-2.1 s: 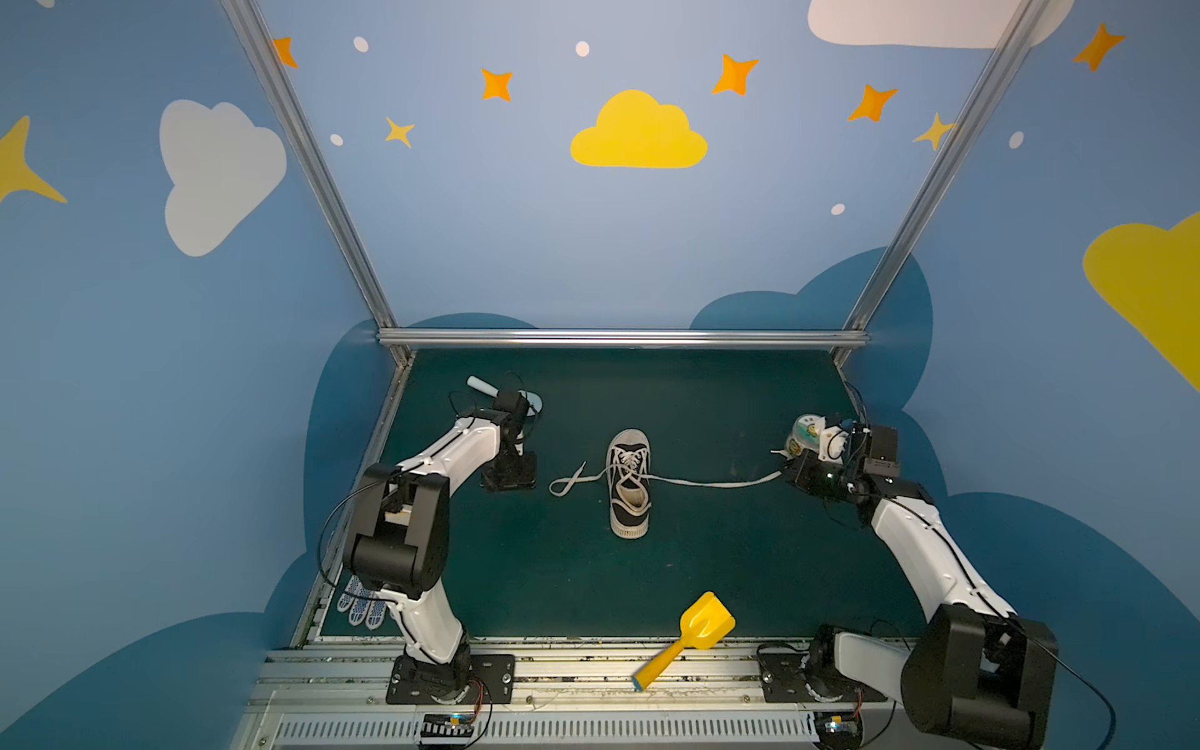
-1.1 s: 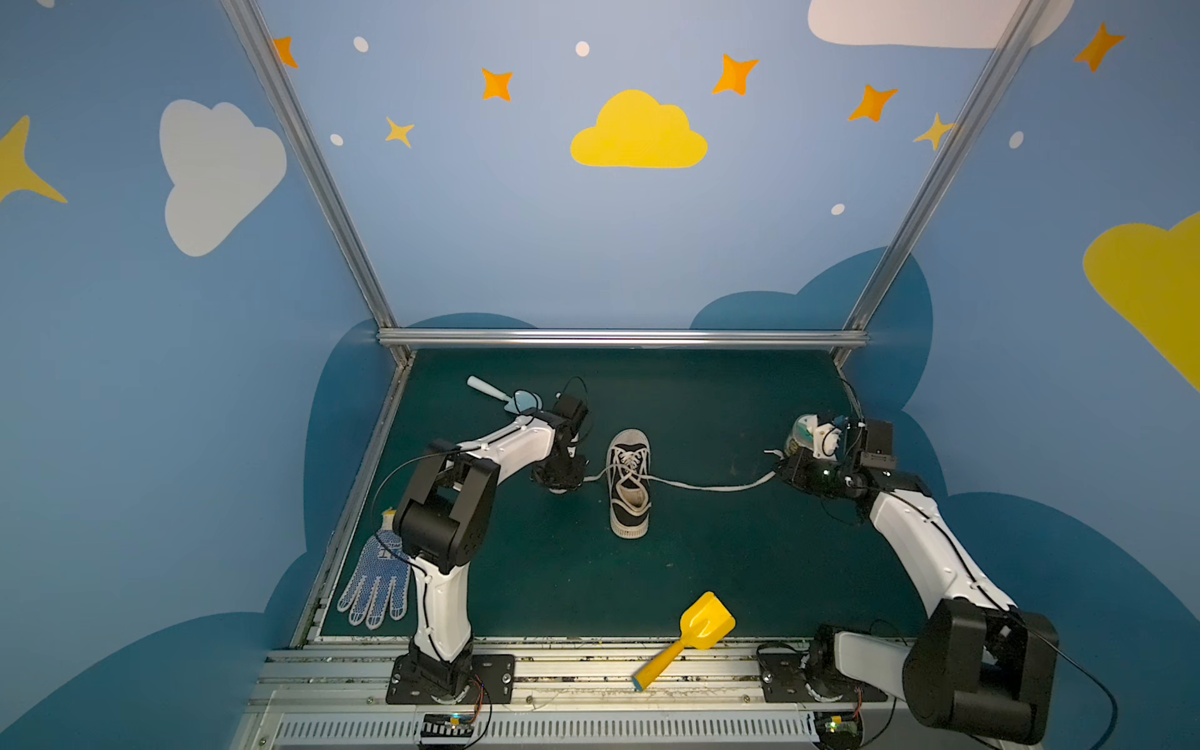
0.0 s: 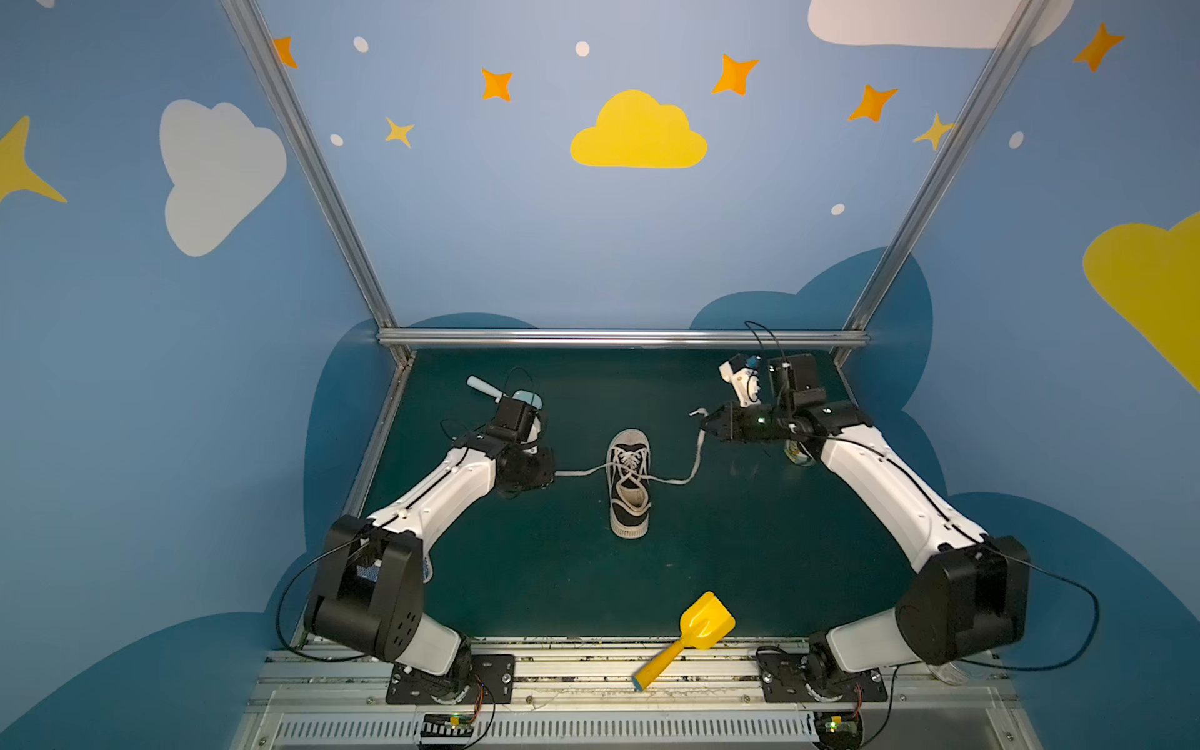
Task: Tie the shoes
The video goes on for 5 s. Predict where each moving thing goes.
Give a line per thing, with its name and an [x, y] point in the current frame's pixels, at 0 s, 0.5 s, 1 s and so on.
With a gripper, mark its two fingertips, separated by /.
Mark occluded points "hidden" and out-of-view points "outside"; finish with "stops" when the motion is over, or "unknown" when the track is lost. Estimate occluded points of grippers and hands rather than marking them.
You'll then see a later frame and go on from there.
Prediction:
white shoelace: [634, 467] [619, 467] [609, 467] stops
left gripper: [553, 480]/[553, 472] [546, 495]/[545, 483] [537, 502]/[537, 491] [534, 508]/[534, 497] [534, 510]/[534, 499] [541, 504]/[541, 493] [553, 501]/[553, 490] [566, 502]/[566, 491] stops
right gripper: [701, 427]/[701, 422] [626, 420]/[626, 414] [578, 427]/[578, 422] [564, 434]/[564, 428] [553, 430]/[552, 422] [598, 418]/[595, 408] [629, 429]/[625, 421] [641, 456]/[636, 449] [642, 462]/[637, 455] stops

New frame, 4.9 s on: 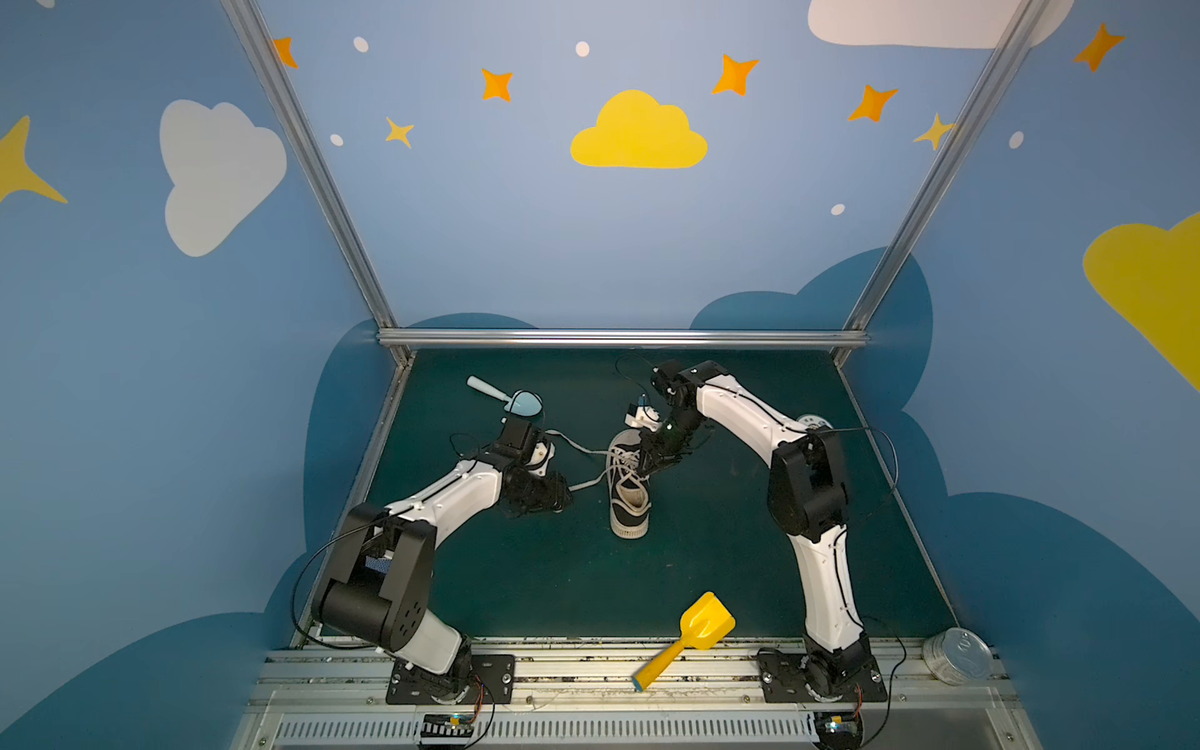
left gripper: [570, 502]/[570, 491] [564, 495]/[568, 486] [564, 502]/[572, 493] [585, 499]/[594, 490] [592, 494]/[601, 485] [591, 496]/[600, 487] [591, 498]/[599, 490] [584, 488]/[590, 482] [596, 479]/[602, 473] stops
right gripper: [643, 472]/[637, 465] [647, 469]/[641, 461] [652, 459]/[649, 452] [660, 455]/[658, 447] [666, 451]/[665, 443] stops

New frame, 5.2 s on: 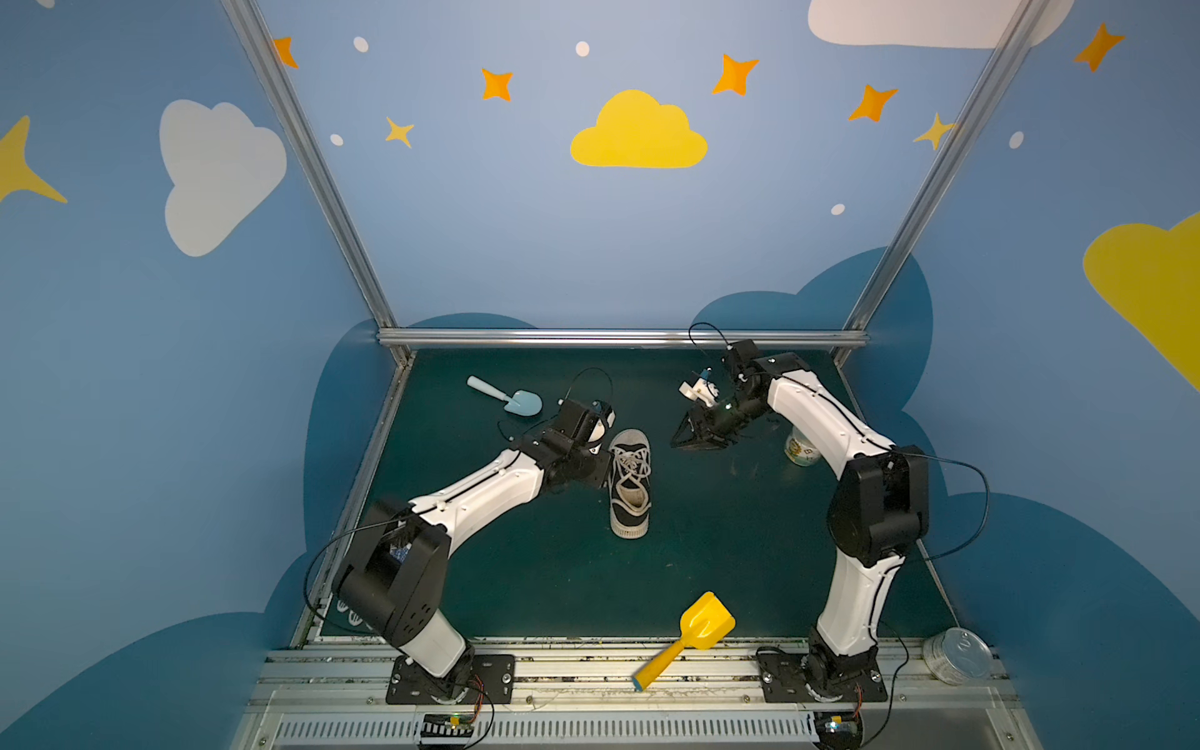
left gripper: [604, 486]/[609, 480] [607, 474]/[613, 468] [610, 470]/[616, 465] [610, 472]/[616, 466] [609, 462]/[614, 456] [608, 452]/[612, 446] stops
right gripper: [673, 448]/[671, 441] [675, 448]/[673, 441] [676, 450]/[674, 442] [663, 455]/[661, 447] [644, 460]/[641, 452] [625, 466]/[621, 457] [616, 469]/[613, 461] [615, 471]/[613, 464] [613, 467]/[612, 461] [611, 473]/[609, 467] [617, 486]/[615, 480]

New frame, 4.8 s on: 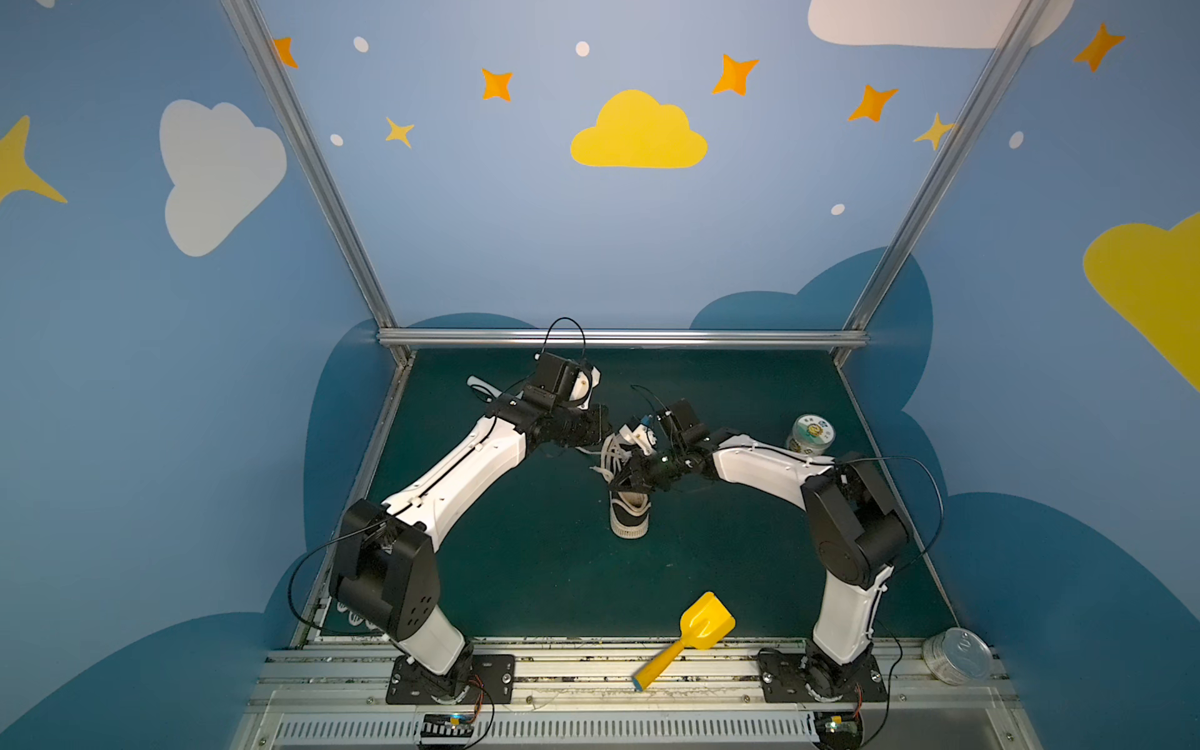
left gripper: [606, 442]/[609, 437] [606, 444]/[609, 438] [608, 447]/[612, 441] [628, 454]/[632, 448] [639, 447]/[643, 441] [645, 449]/[648, 443] [639, 445]/[644, 439] [634, 444]/[640, 438] stops
right gripper: [611, 489]/[609, 484] [625, 481]/[623, 474] [652, 466]/[650, 459] [681, 454]/[679, 446] [683, 454]/[681, 446] [681, 452]/[679, 446] [670, 452]/[668, 446] [657, 453]/[655, 447] [645, 454]/[643, 448] stops

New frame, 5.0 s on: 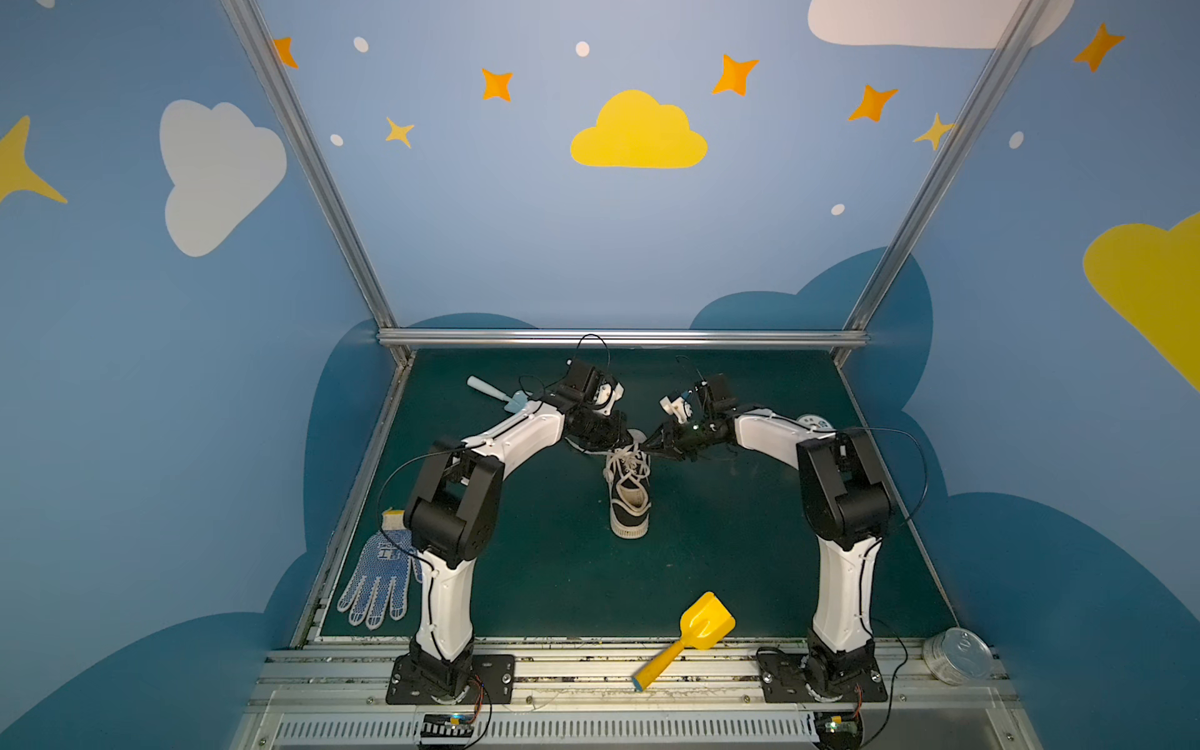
left gripper: [628, 448]/[632, 442] [624, 457]/[628, 452] [624, 457]/[628, 452] [624, 457]/[628, 451] [622, 450]/[625, 445] [610, 452]/[616, 446] [606, 453]/[612, 447] [607, 460]/[613, 453] stops

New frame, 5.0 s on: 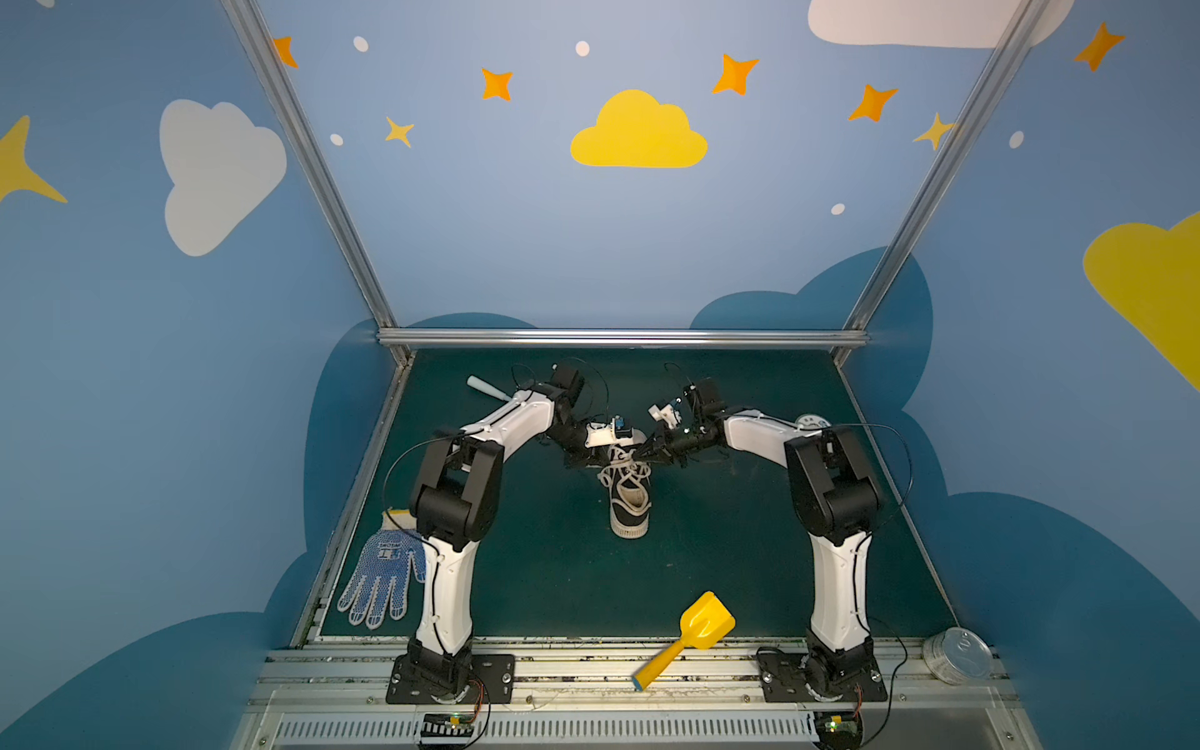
right gripper: [632, 457]/[630, 452] [632, 457]/[630, 452] [634, 451]/[632, 445] [636, 444]/[634, 439] [653, 456]/[651, 451] [658, 465]/[656, 459] [656, 467]/[654, 462] [655, 473]/[653, 468] stops

